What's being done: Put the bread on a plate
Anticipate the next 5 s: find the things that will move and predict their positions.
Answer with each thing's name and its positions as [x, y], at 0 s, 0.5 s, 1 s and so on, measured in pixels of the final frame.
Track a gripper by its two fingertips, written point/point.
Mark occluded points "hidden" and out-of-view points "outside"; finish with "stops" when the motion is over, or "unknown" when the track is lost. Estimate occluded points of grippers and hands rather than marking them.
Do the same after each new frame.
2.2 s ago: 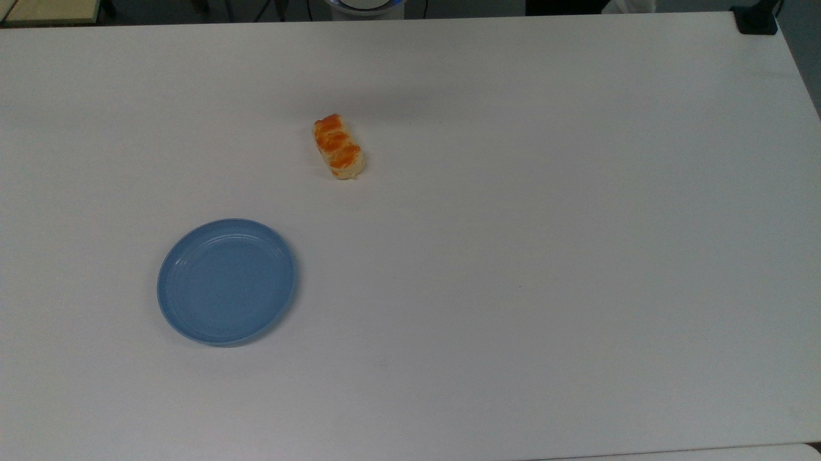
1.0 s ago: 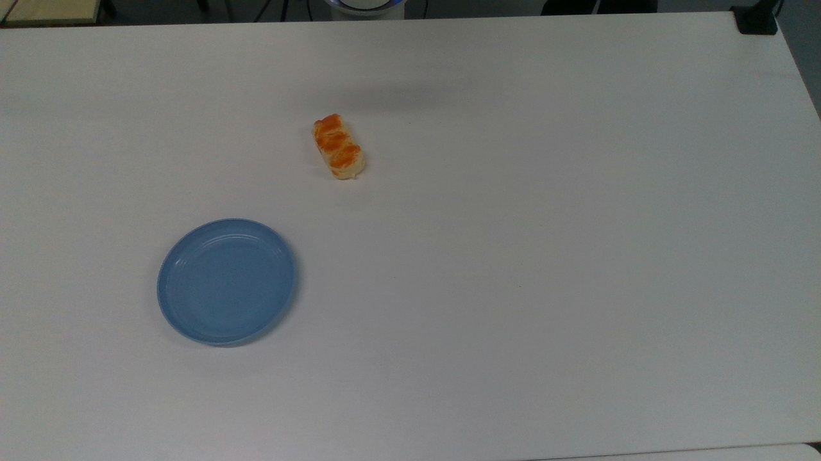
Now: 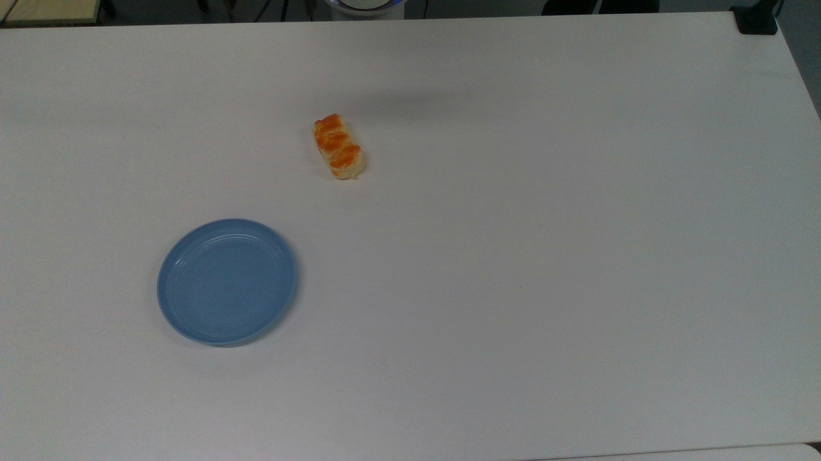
golden bread roll: [339, 147] [339, 147] [339, 147] [339, 147] [339, 147] [339, 147] [339, 147] [339, 147] [335, 149] [333, 152] [316, 152]
black two-finger gripper: outside outside outside outside [295, 75]/[361, 64] [301, 113]/[360, 101] [304, 134]/[359, 120] [305, 147]/[357, 135] [311, 152]/[352, 143] [314, 152]/[348, 145] [297, 149]/[331, 147]

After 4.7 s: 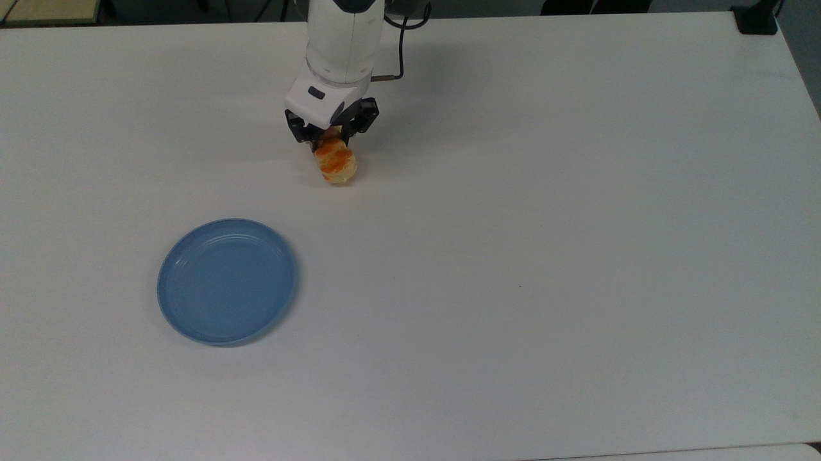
golden bread roll: [332, 152] [304, 157] [254, 202] [235, 245] [230, 266] [247, 279] stops
black two-finger gripper: [314, 151]/[346, 145] [285, 153]/[320, 152] [237, 191]/[276, 198] [219, 232]/[257, 241] [215, 252]/[252, 262] [198, 252]/[256, 268] [165, 195]/[237, 217] [156, 73]/[239, 92] outside outside outside

